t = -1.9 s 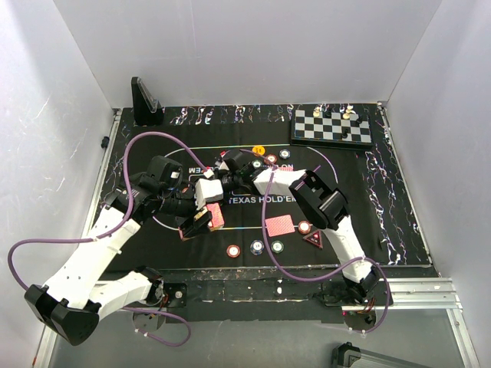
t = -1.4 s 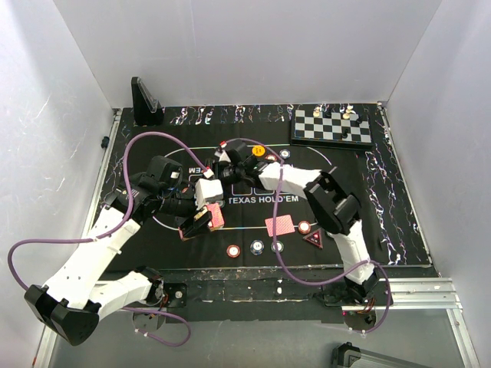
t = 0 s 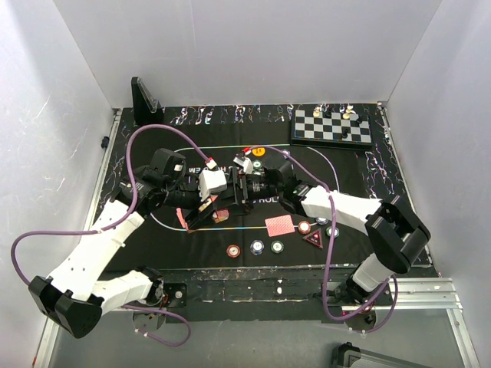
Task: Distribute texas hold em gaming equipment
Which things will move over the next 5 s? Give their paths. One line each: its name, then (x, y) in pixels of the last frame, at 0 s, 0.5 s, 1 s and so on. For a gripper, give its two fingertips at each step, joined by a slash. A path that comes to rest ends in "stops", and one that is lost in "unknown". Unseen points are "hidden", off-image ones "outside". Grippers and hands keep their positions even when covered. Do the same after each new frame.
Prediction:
red-backed playing card: (219, 207) (219, 207) (221, 206) (225, 204) (237, 194) (273, 172) (283, 174) (288, 175) (291, 176) hidden hidden
right gripper: (213, 206)/(214, 201) (216, 208)/(217, 205) (219, 209)/(220, 207) (231, 205)/(231, 203) (245, 193)/(246, 190) (280, 172)/(280, 170) (292, 174)/(291, 172) (294, 174)/(288, 169) (285, 176)/(271, 166) (237, 198)/(238, 187) (217, 205)/(222, 195)

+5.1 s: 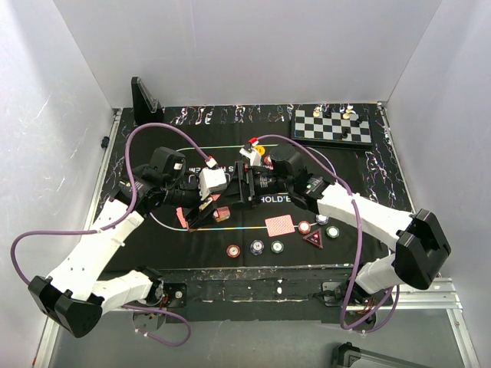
red-backed playing card: (220, 205) (220, 205) (221, 204) (222, 204) (225, 203) (236, 197) (259, 203) (276, 217) (280, 222) stops
right gripper: (215, 205)/(219, 196) (212, 207)/(214, 202) (216, 207)/(217, 205) (221, 207)/(222, 205) (229, 205)/(229, 203) (244, 197)/(245, 195) (268, 202)/(268, 200) (283, 216)/(283, 214) (288, 214)/(284, 209) (291, 202)/(282, 191) (273, 199)/(265, 186)

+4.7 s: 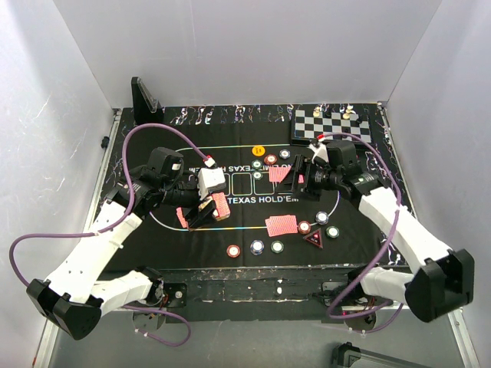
red-backed card deck: (219, 207) (219, 207) (219, 208) (219, 208) (219, 209) (219, 209) (219, 209) (216, 212) (214, 215) (212, 218) (211, 220)
playing card with pips: (220, 205) (220, 205) (220, 205) (220, 205) (221, 205) (228, 205) (237, 199) (241, 186) (244, 173) hidden hidden
red-backed picture card: hidden hidden hidden hidden hidden hidden (219, 206) (217, 210) (215, 213) (213, 217) (212, 219)
left gripper: (216, 212)/(212, 199) (216, 213)/(212, 199) (216, 213)/(212, 199) (216, 213)/(212, 199) (216, 214)/(212, 200) (216, 214)/(212, 200) (216, 214)/(211, 200) (213, 218)/(209, 203) (211, 221)/(206, 207) (209, 225)/(205, 210) (208, 227)/(203, 212)
right gripper: (292, 196)/(281, 182) (256, 201)/(251, 189) (220, 206)/(221, 195) (211, 206)/(213, 202) (218, 207)/(218, 205) (231, 205)/(231, 202) (243, 197)/(244, 195) (245, 185)/(245, 184) (247, 173)/(245, 172) (237, 172)/(235, 171) (227, 192)/(225, 191)

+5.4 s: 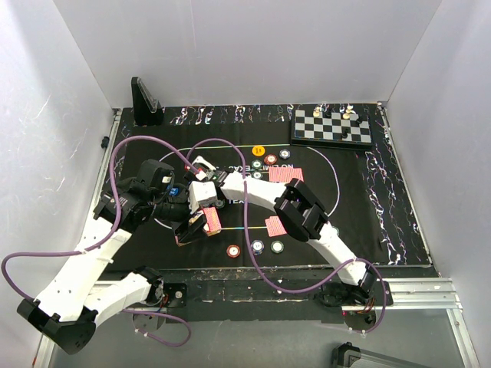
red-backed card deck: (211, 221) (211, 221) (212, 219) (212, 219) (213, 218) (214, 217) (213, 217) (214, 217) (216, 214) (218, 211) (219, 210)
red-backed playing card: (291, 176) (291, 176) (291, 176) (291, 176) hidden hidden (302, 170) (302, 169) hidden (302, 169) (302, 169)
red-backed picture card: (212, 219) (212, 219) (212, 218) (213, 217) (214, 216) (215, 215) (214, 215) (214, 215) (217, 212) (219, 209) (219, 207)
left gripper: (208, 228)/(203, 213) (208, 228)/(203, 213) (209, 226)/(204, 212) (209, 225)/(205, 211) (210, 224)/(206, 210) (211, 223)/(206, 209) (210, 223)/(206, 209) (211, 223)/(206, 208) (213, 219)/(209, 205) (215, 216)/(211, 202) (216, 215)/(211, 201)
right gripper: (223, 197)/(221, 195) (227, 196)/(219, 193) (232, 186)/(219, 184) (284, 180)/(271, 179) (288, 181)/(276, 179) (291, 182)/(281, 179) (298, 175)/(287, 172) (289, 178)/(274, 171) (244, 198)/(238, 189) (216, 206)/(217, 199) (214, 209)/(215, 206)

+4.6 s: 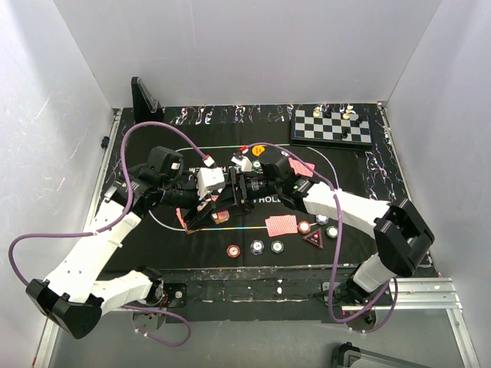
red-backed picture card: (219, 208) (219, 207) (222, 206) (225, 205) (225, 205) (225, 205) (228, 204) (237, 200) (255, 184) (257, 175) hidden
right gripper: (210, 207)/(213, 202) (216, 209)/(216, 207) (224, 208)/(225, 205) (238, 203)/(239, 199) (247, 203)/(239, 193) (231, 209)/(223, 202) (221, 209)/(221, 207) (234, 203)/(234, 201) (251, 188)/(252, 186) (258, 174)/(256, 173) (229, 190)/(227, 188)

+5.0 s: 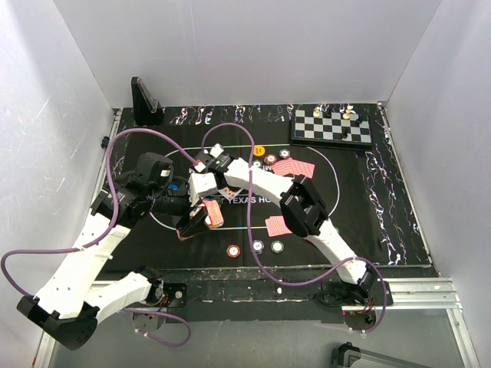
red-backed card deck: (213, 214) (213, 214) (213, 214) (213, 213) (213, 213) (214, 212) (217, 209) (219, 206) stops
red-backed playing card: (214, 212) (214, 212) (214, 212) (214, 212) (214, 211) (215, 210) (217, 206) (220, 203) (220, 202) (224, 202) (233, 197)
left gripper: (209, 220)/(205, 205) (209, 220)/(205, 205) (209, 220)/(205, 205) (209, 220)/(205, 205) (210, 219)/(205, 205) (211, 218)/(206, 203) (213, 214)/(208, 200) (215, 210)/(210, 196) stops
right gripper: (227, 192)/(225, 189) (230, 199)/(228, 197) (232, 202)/(226, 200) (236, 202)/(226, 203) (243, 200)/(229, 201) (253, 188)/(243, 179) (233, 197)/(228, 192) (215, 205)/(217, 197) (212, 204)/(214, 200) (222, 203)/(223, 201) (235, 197)/(236, 194)

